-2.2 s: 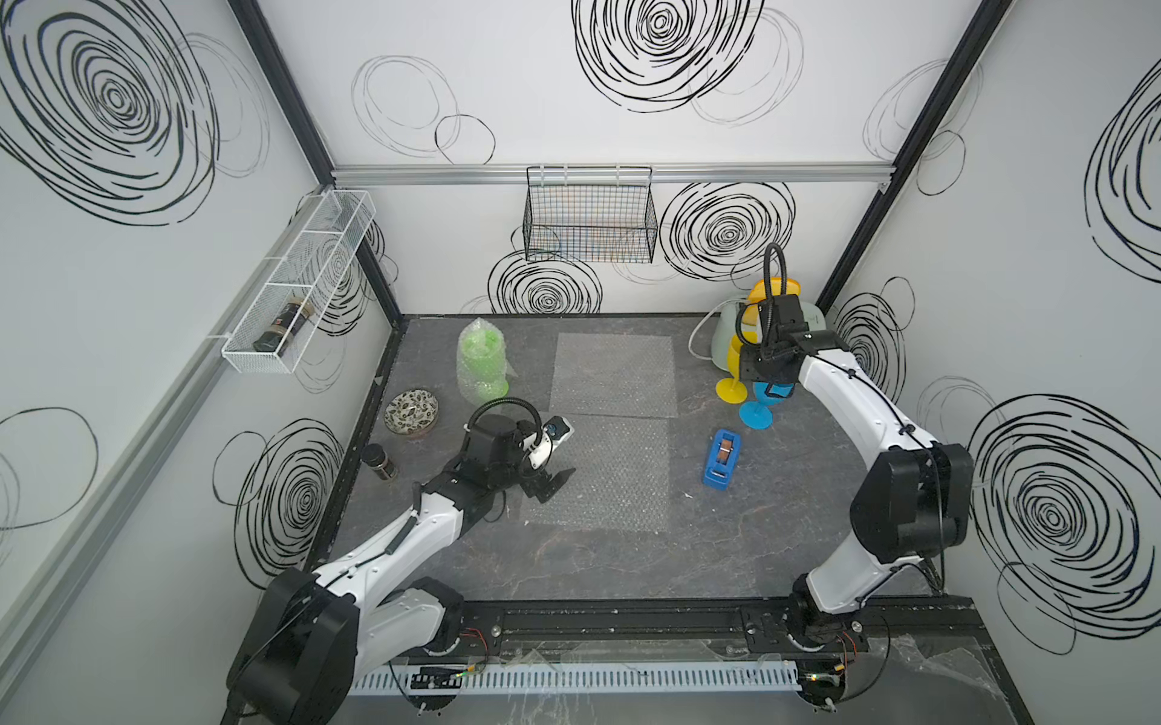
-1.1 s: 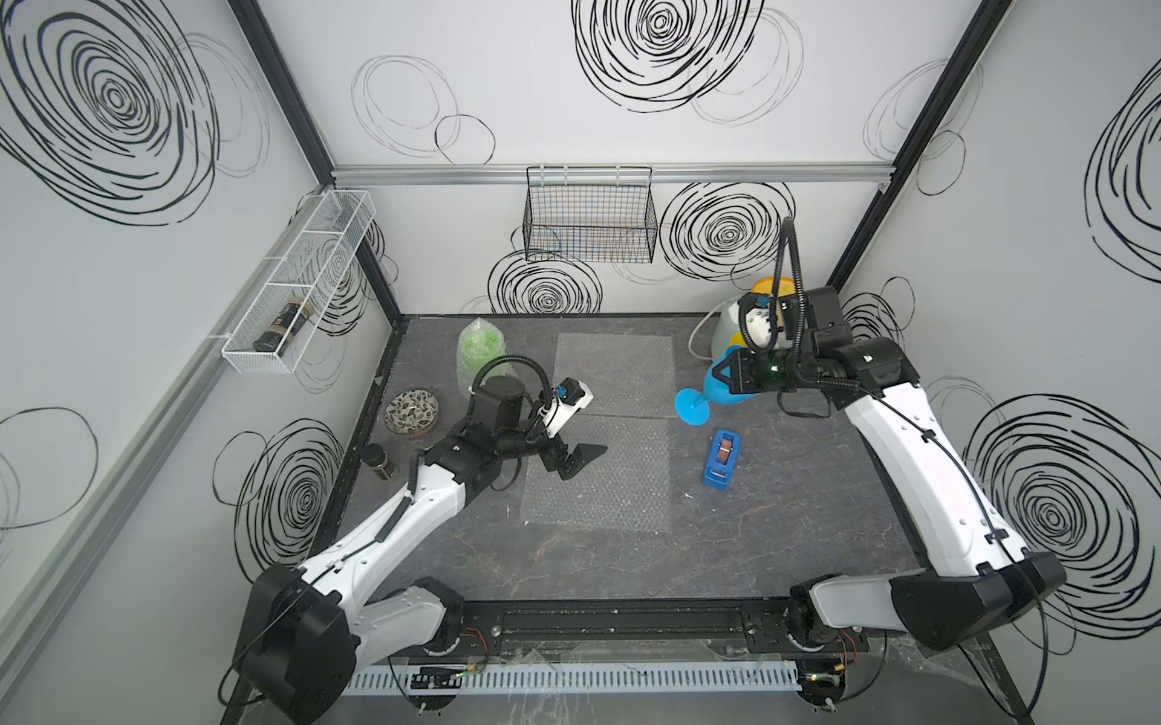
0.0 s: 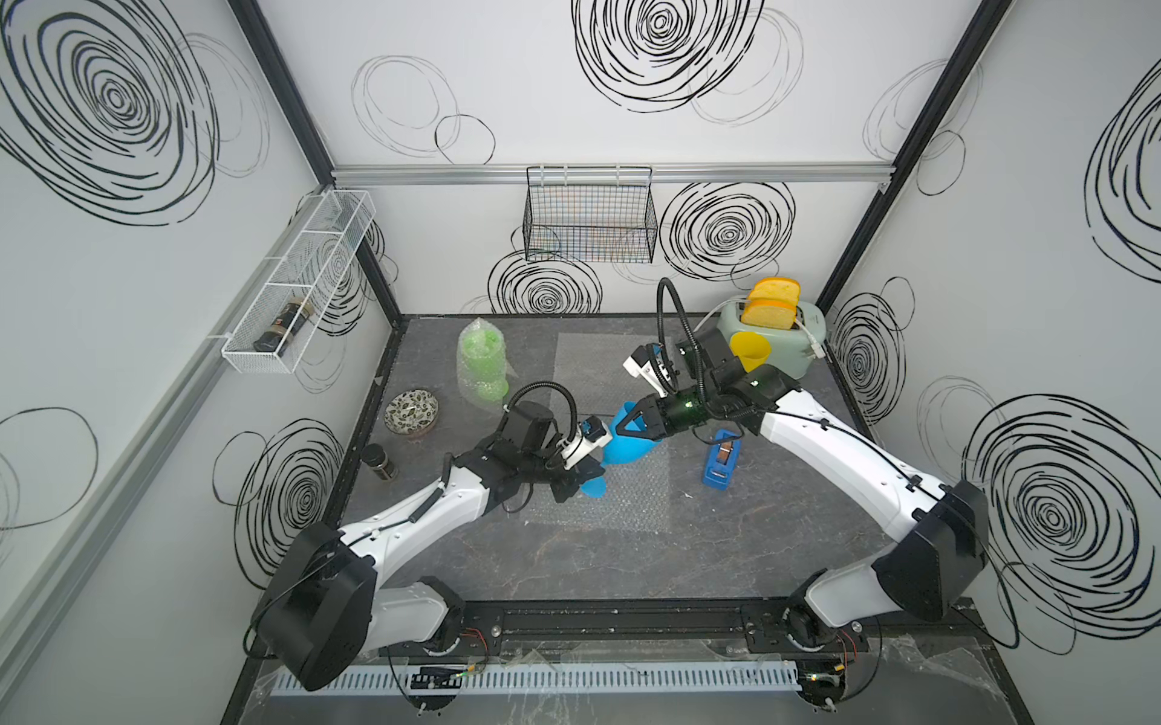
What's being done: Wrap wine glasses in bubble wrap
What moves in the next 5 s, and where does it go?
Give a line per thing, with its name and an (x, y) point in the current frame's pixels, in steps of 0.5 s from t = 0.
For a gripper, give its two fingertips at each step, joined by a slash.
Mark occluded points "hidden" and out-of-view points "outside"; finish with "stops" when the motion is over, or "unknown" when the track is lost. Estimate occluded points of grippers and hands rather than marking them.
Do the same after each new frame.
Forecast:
robot's left gripper: (604, 469)/(605, 471) (600, 472)/(602, 473) (619, 492)/(621, 491) (618, 493)/(620, 492) (619, 496)/(621, 495) (603, 493)/(620, 484) (598, 458)/(616, 449) stops
robot's right gripper: (617, 430)/(618, 430) (655, 401)/(676, 400) (671, 459)/(693, 466) (660, 466)/(681, 475) (655, 468)/(677, 477) (652, 466)/(674, 475) (653, 466)/(675, 476) (643, 464)/(661, 473) (641, 457)/(649, 463) (646, 464)/(648, 466) (640, 468)/(646, 473)

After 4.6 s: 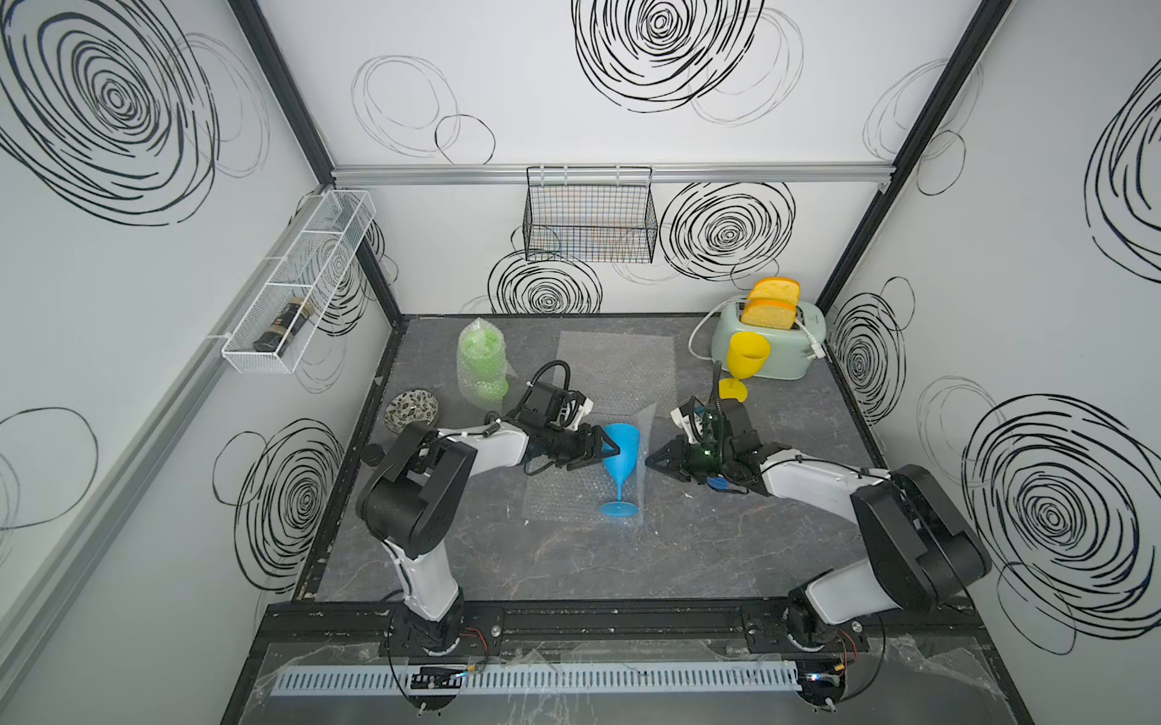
robot's left gripper: (601, 458)/(618, 451) (601, 458)/(618, 452) (598, 461)/(618, 453) (597, 458)/(619, 449) (600, 454)/(622, 445) (602, 454)/(620, 447) (603, 454)/(620, 448) (602, 457)/(623, 450) (603, 477)/(617, 475) (603, 486)/(611, 486) (605, 490)/(605, 490)
robot's right gripper: (645, 463)/(648, 465) (640, 468)/(645, 473) (632, 465)/(635, 467) (625, 465)/(627, 466) (615, 465)/(619, 467) (616, 462)/(625, 465) (629, 441)/(650, 452) stops

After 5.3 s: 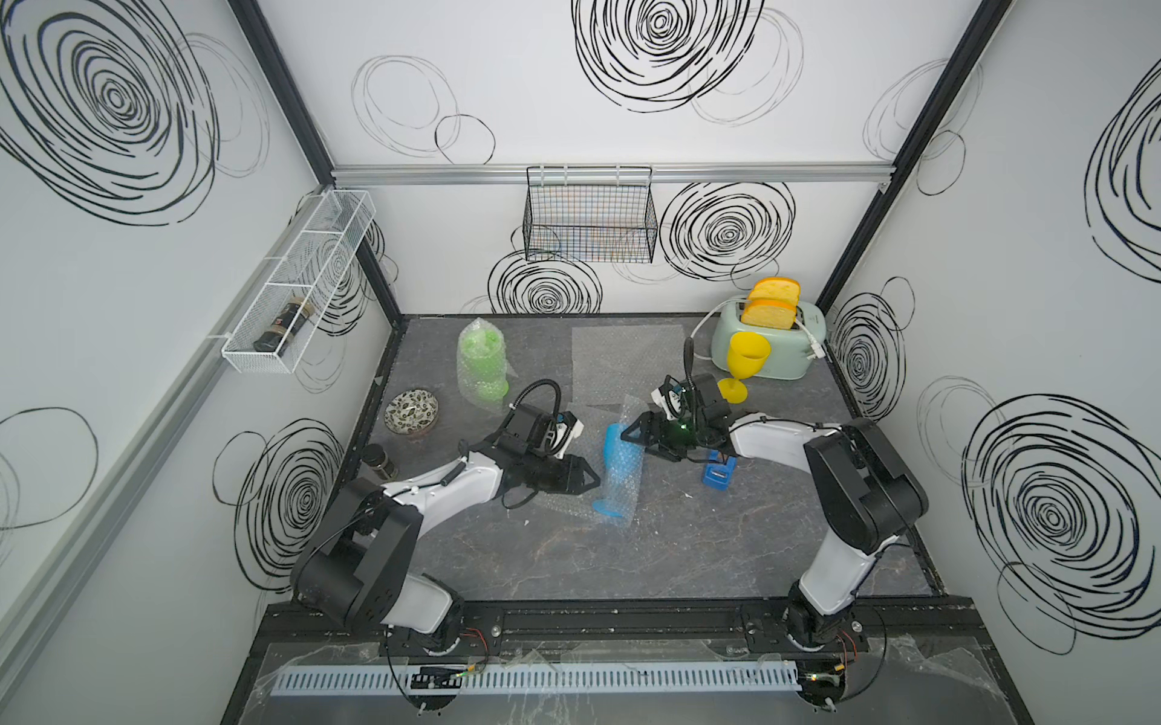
bubble wrap sheet: (593, 462) (593, 462) (593, 462) (597, 462) (606, 464) stops
robot's left gripper: (586, 481)/(600, 481) (544, 449)/(563, 446) (559, 448)/(561, 447) (573, 436)/(573, 436) (603, 448)/(604, 448) (610, 449)/(611, 449) (614, 453)/(617, 453) (622, 453)/(625, 453) (623, 453)/(626, 453) (623, 453)/(626, 453) (611, 450)/(626, 451)

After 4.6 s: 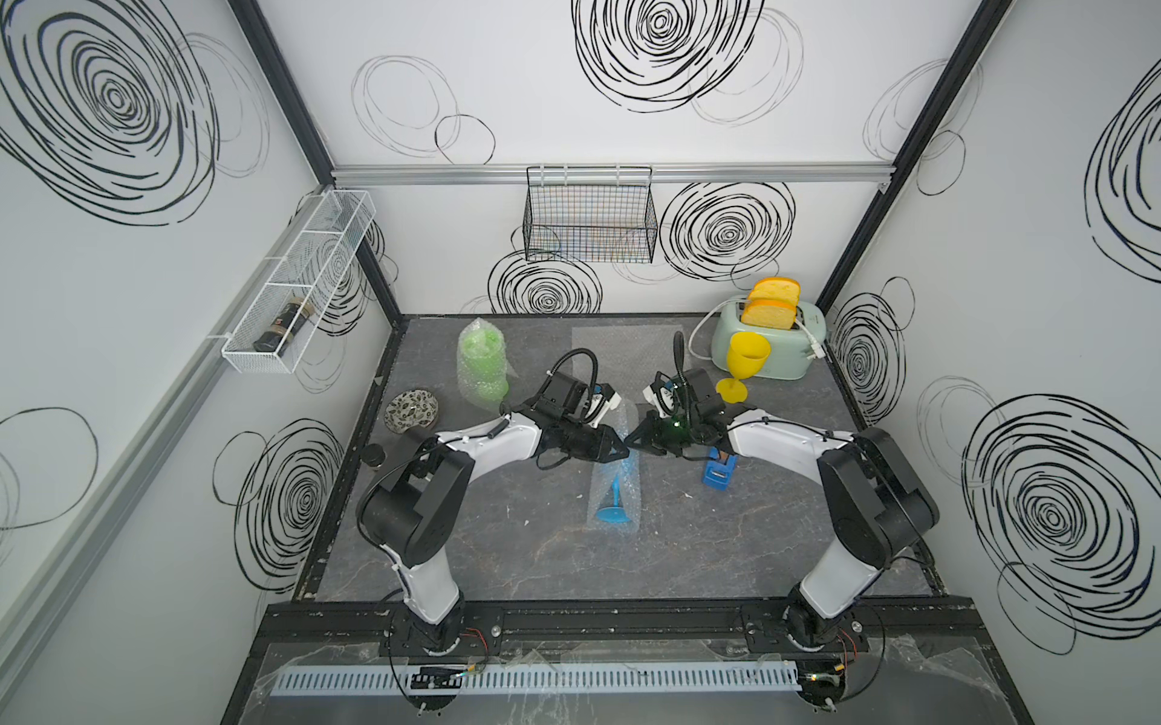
robot's left gripper: (622, 452)/(627, 453) (596, 441)/(615, 441) (589, 451)/(613, 445) (596, 452)/(619, 445) stops
robot's right gripper: (625, 443)/(626, 443) (622, 442)/(623, 442) (622, 442)/(623, 443) (621, 442)/(622, 442) (638, 427)/(649, 432) (727, 447)/(738, 458) (720, 459)/(727, 468) (715, 457)/(720, 464) (718, 462)/(718, 462) (721, 452)/(721, 453) (723, 445)/(723, 446)

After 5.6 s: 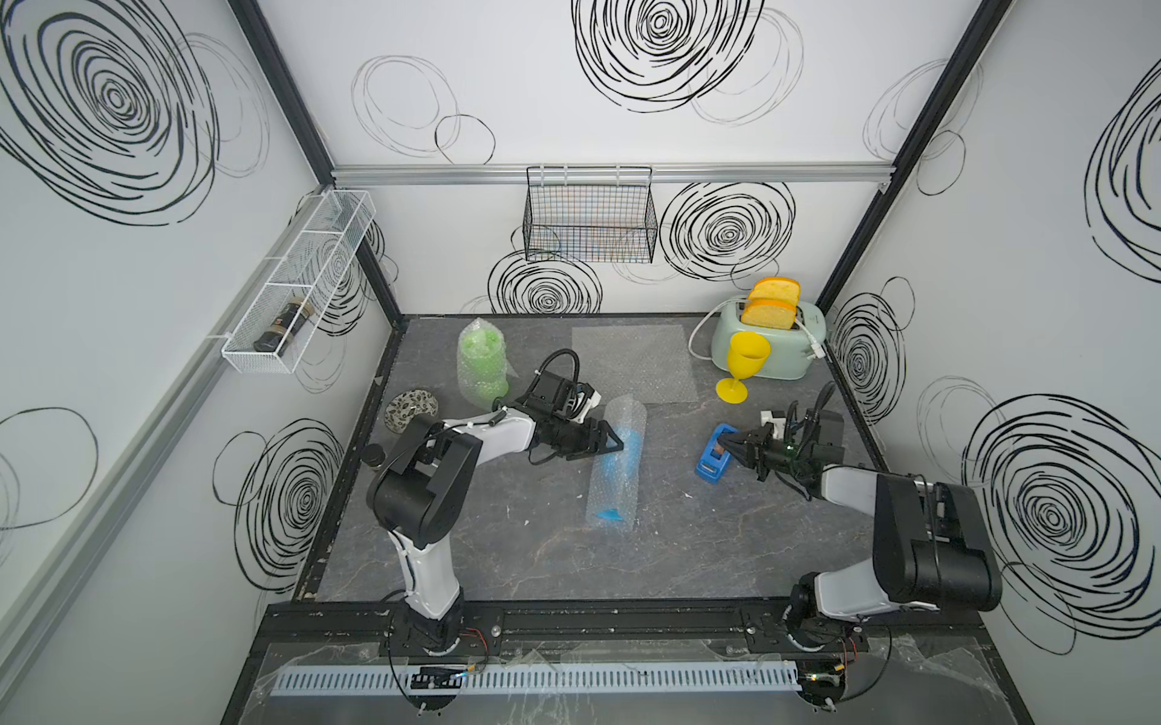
robot's right gripper: (718, 438)/(719, 439) (715, 437)/(715, 438) (711, 444)/(711, 445) (711, 443)/(711, 444) (712, 440)/(712, 441) (701, 481)/(701, 482) (698, 484)/(698, 486) (698, 484)/(699, 485) (703, 486)/(703, 487) stops

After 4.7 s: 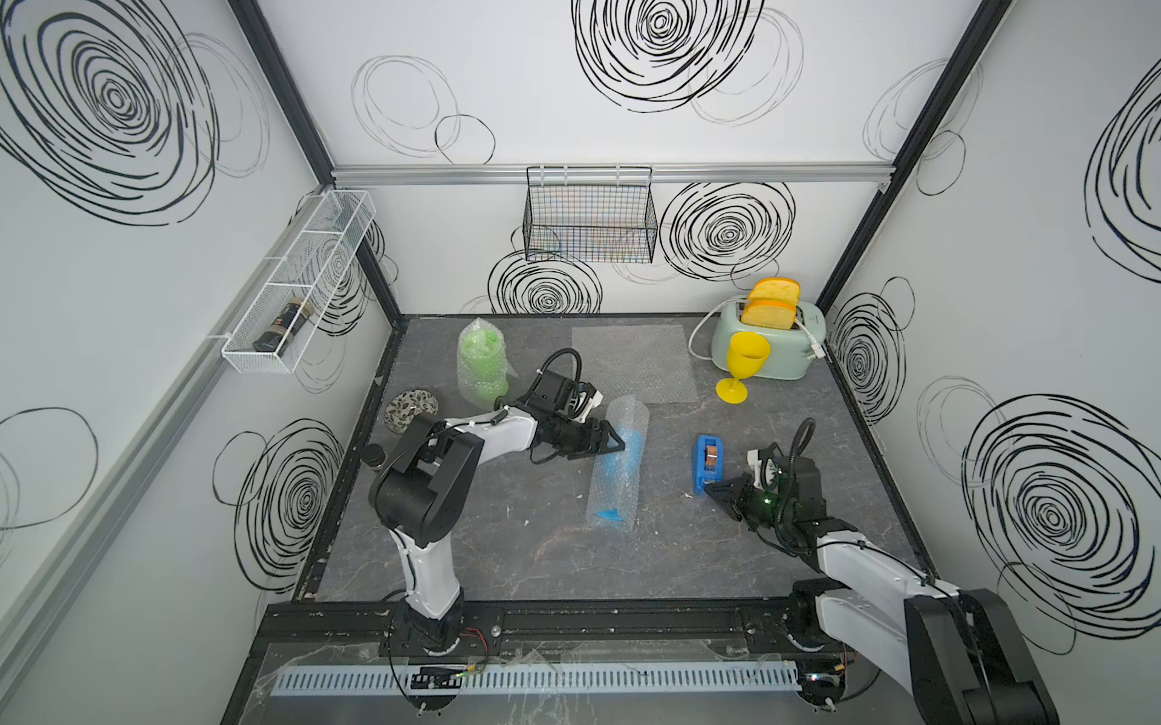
robot's right gripper: (705, 490)/(706, 490) (708, 491)/(709, 491) (708, 493)/(709, 494) (707, 510)/(708, 511) (705, 479)/(705, 480) (647, 454)/(648, 455) (638, 436)/(639, 437) (631, 435)/(632, 436) stops

